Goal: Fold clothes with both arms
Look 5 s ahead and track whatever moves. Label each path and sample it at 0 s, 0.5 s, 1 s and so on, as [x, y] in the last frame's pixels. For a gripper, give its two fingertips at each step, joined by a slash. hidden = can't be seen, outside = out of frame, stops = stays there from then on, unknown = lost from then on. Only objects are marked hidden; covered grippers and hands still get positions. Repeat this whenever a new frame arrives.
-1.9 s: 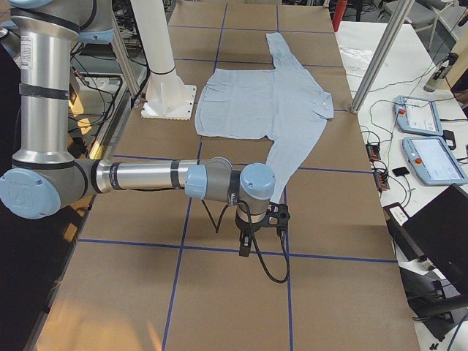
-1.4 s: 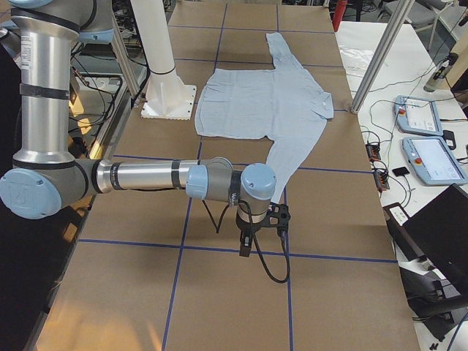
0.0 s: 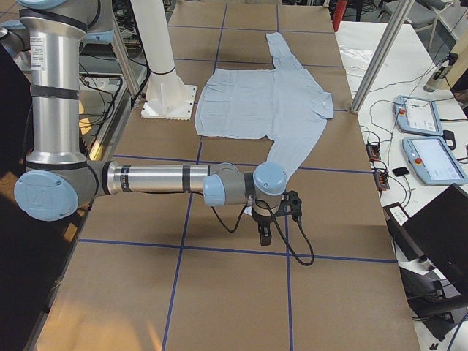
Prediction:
robot's right gripper: [260, 216]/[263, 240] [263, 207]/[267, 229] [260, 200]/[264, 220] [255, 198]/[257, 217] [251, 205]/[253, 222] [252, 206]/[254, 221] [253, 206]/[254, 220] [252, 209]/[254, 221] [252, 210]/[253, 221] [253, 211]/[253, 219] [254, 211]/[254, 215]

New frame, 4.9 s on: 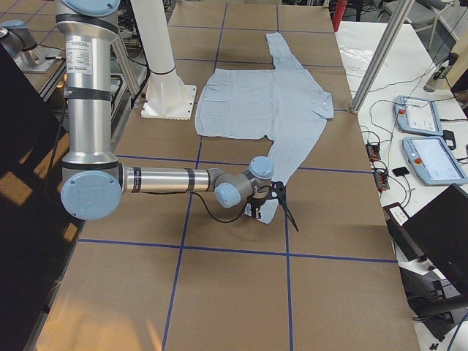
light blue shirt: [266, 114] [266, 114] [266, 114] [266, 114] [266, 114] [266, 112] [266, 108] [264, 103] stops
robot's right gripper: [253, 210]/[254, 216] [253, 212]/[253, 216] [252, 213]/[252, 219] [252, 214]/[252, 219] [253, 214]/[253, 214] [262, 184]/[262, 184] [280, 130]/[280, 130] [294, 84]/[294, 84] [298, 69]/[298, 69] [292, 73]/[292, 73] [292, 73]/[292, 73]

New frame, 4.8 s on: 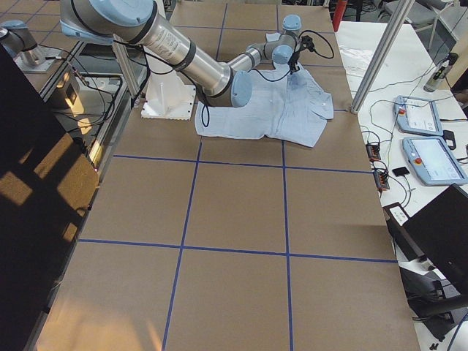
robot's right gripper: [292, 73]/[292, 73] [291, 70]/[291, 70] [289, 61]/[292, 68] [287, 60]/[292, 72] [285, 79]/[288, 91] [285, 86]/[288, 97] [286, 87]/[289, 97] [286, 85]/[289, 96] [285, 85]/[288, 96] [282, 79]/[286, 90] [280, 65]/[283, 77]

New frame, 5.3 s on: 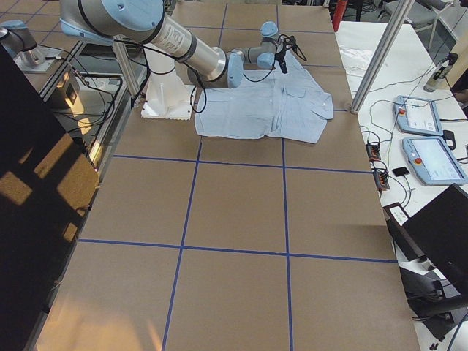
robot's left gripper: outside outside outside outside outside outside outside outside outside outside [268, 0]/[270, 5]
robot's right gripper: [283, 62]/[286, 73] [290, 72]/[293, 83] [290, 84]/[292, 94] [286, 85]/[289, 96] [285, 85]/[289, 96] [285, 82]/[288, 92] [283, 74]/[286, 85] [279, 63]/[282, 74] [278, 55]/[281, 66] [286, 47]/[288, 58] [291, 56]/[293, 67]

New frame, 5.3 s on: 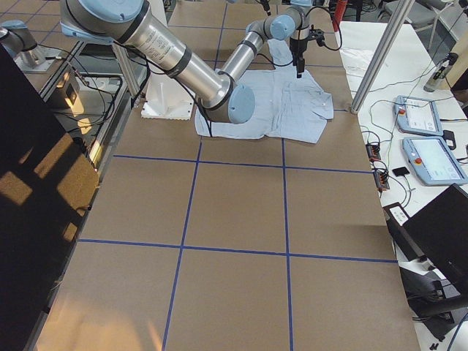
robot's left gripper: [266, 12]/[269, 17] [264, 25]/[268, 30] [267, 29]/[270, 33] [268, 31]/[271, 35] [268, 33]/[270, 36] [267, 33]/[270, 37] [267, 33]/[269, 37] [266, 35]/[268, 38] [266, 36]/[267, 38] [267, 37]/[267, 37] [270, 34]/[270, 34]
robot's right gripper: [295, 67]/[299, 79] [296, 79]/[301, 91] [295, 81]/[300, 93] [293, 81]/[298, 94] [293, 85]/[298, 97] [293, 85]/[298, 98] [293, 85]/[298, 98] [292, 85]/[298, 98] stops

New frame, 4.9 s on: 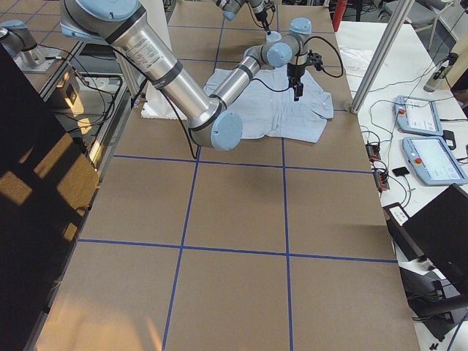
robot's left gripper: [269, 35]/[269, 35] [273, 30]/[273, 30] [281, 28]/[281, 28] [295, 36]/[295, 36] [296, 54]/[296, 54] [288, 67]/[288, 67] [278, 76]/[278, 76] [280, 88]/[280, 88] [274, 98]/[274, 98] [265, 100]/[269, 103] [263, 92]/[266, 97]
robot's right gripper: [290, 88]/[296, 101] [290, 90]/[295, 103] [290, 94]/[296, 106] [295, 104]/[300, 117] [302, 122]/[309, 136] [303, 129]/[310, 143] [303, 130]/[310, 144] [303, 130]/[310, 144] [302, 130]/[310, 144] [302, 129]/[310, 143] [293, 130]/[300, 145]

